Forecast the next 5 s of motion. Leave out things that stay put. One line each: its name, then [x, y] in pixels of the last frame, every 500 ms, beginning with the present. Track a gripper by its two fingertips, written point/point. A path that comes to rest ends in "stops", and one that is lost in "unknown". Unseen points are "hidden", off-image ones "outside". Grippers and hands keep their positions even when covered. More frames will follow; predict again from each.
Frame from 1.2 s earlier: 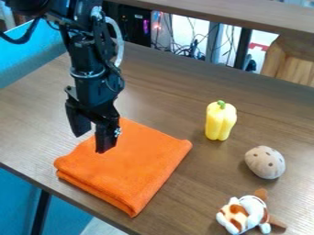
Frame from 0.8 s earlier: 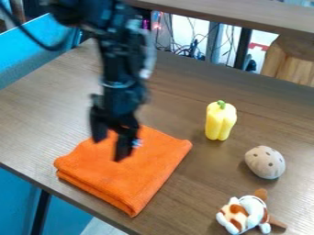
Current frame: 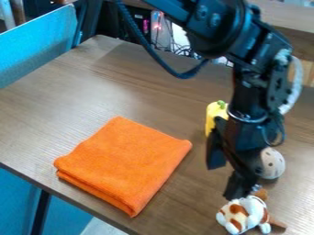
white and brown plush animal: [246, 214] [246, 214] [246, 214] [245, 217] [212, 207] [140, 179] [64, 135] hidden hidden [14, 128] [28, 128]
black robot gripper: [216, 167]/[235, 198] [226, 183]/[245, 216] [237, 199]/[254, 233] [240, 211]/[256, 233] [209, 204]/[222, 224] [137, 173]/[151, 193] [59, 129]/[77, 144] [13, 112]/[26, 125] [0, 120]/[10, 133] [6, 121]/[26, 130] [43, 117]/[68, 123]

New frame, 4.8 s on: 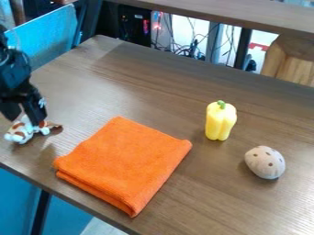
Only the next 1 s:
black robot gripper: [12, 119]/[38, 124] [88, 114]/[113, 123] [164, 108]/[188, 122]

